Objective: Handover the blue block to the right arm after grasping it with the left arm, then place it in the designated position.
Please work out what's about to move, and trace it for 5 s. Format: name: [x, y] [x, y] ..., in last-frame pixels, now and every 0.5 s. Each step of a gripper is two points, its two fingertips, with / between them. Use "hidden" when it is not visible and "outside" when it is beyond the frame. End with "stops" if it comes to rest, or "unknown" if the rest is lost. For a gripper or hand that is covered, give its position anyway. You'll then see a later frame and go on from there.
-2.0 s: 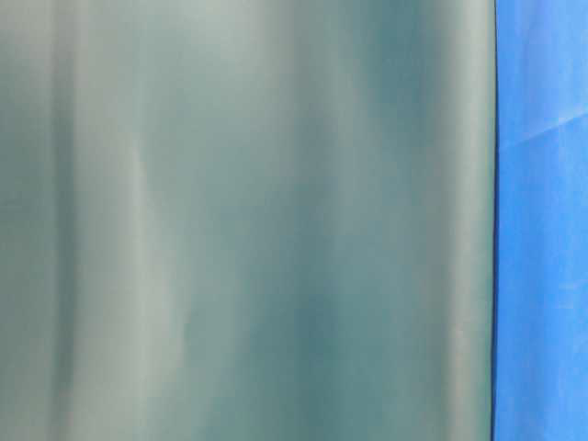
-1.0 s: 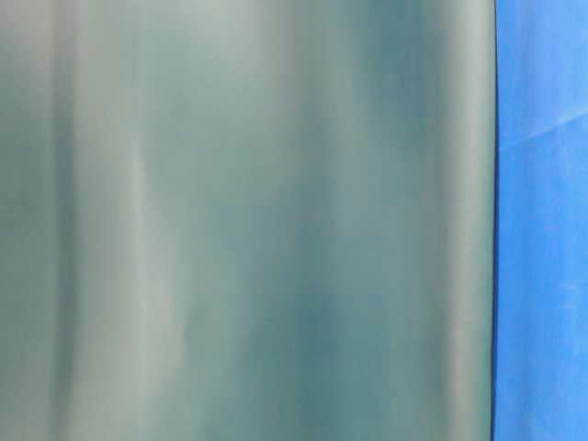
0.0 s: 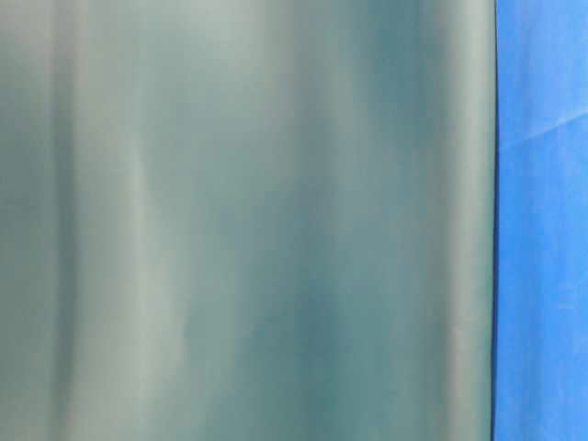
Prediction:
left gripper: outside outside [238, 128]/[262, 140] [322, 141]/[332, 147] [424, 157]/[417, 157] [487, 196]/[480, 197] [482, 190]/[475, 191] [482, 187]/[474, 189] [487, 186]/[480, 187] outside outside

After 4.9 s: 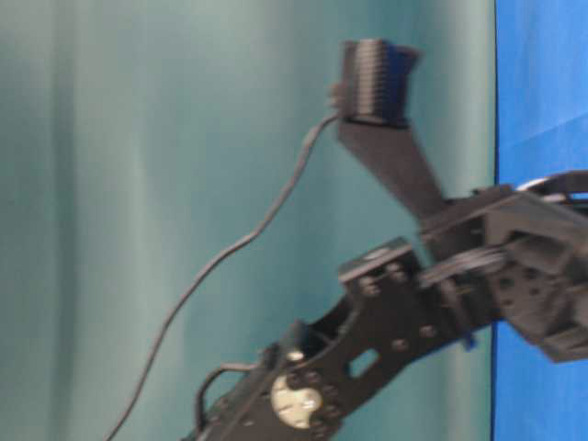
blue block: hidden hidden hidden hidden [416, 204] [376, 219] [336, 232] stops
left gripper: outside outside outside outside [466, 204]/[457, 202] [424, 219]/[415, 217] [385, 234]/[376, 231] stops

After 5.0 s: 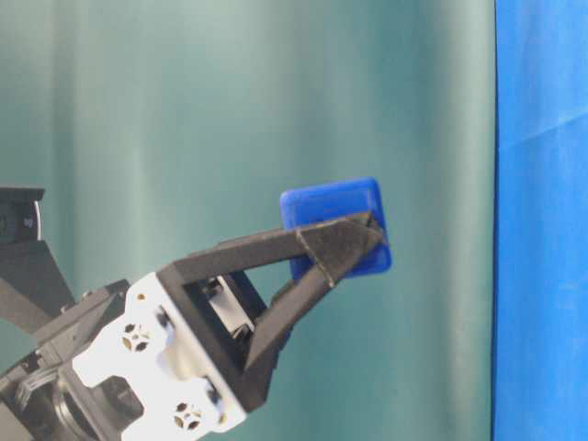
blue block: [335, 230] [285, 262] [235, 293] [206, 312] [205, 311] stops
left gripper: [383, 232]/[374, 228] [320, 255]/[322, 253] [256, 279]/[270, 279] [218, 293]/[239, 294] [217, 291]/[238, 293] stops

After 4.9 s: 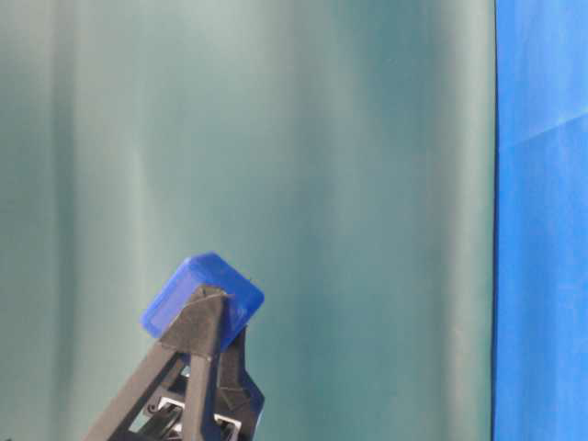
blue block: [202, 309] [202, 309] [198, 308] [194, 308] [198, 308] [200, 308] [202, 307] [200, 274] [186, 177] [177, 109] [194, 105]
left gripper: [215, 289]/[236, 290] [215, 289]/[236, 290] [212, 289]/[234, 290] [209, 289]/[231, 290] [215, 288]/[236, 290] [218, 288]/[238, 289] [212, 290]/[239, 286] [206, 295]/[238, 284] [204, 302]/[236, 286] stops
right gripper: outside [130, 107]/[245, 74] [134, 217]/[251, 185] [139, 328]/[256, 296] [153, 346]/[263, 316] [158, 345]/[266, 315] [160, 343]/[267, 314] [162, 312]/[265, 279] [157, 221]/[250, 183] [151, 156]/[234, 116] [172, 135]/[232, 111]

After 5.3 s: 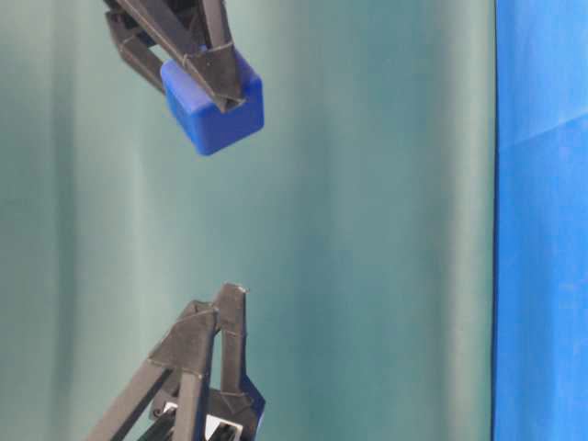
blue block: [212, 99] [210, 96] [207, 93] [216, 85] [240, 69] [265, 53] [299, 26] [300, 26] [301, 26] [438, 74] [571, 119]
right gripper: [193, 106]/[233, 107] [190, 103]/[229, 104] [188, 100]/[226, 102] [197, 93]/[234, 93] [222, 79]/[262, 75] [248, 65]/[289, 57] [283, 45]/[328, 22] [283, 45]/[329, 21] [285, 46]/[331, 22] [425, 89]/[461, 52] [560, 130]/[586, 81]

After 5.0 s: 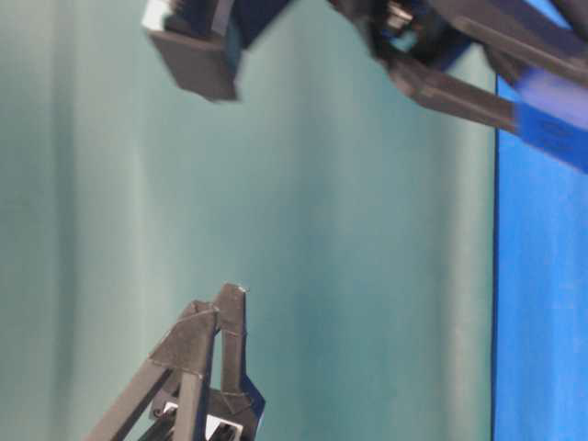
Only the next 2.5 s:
right gripper: [560, 130]/[586, 81] outside outside outside outside [423, 150]/[461, 119]

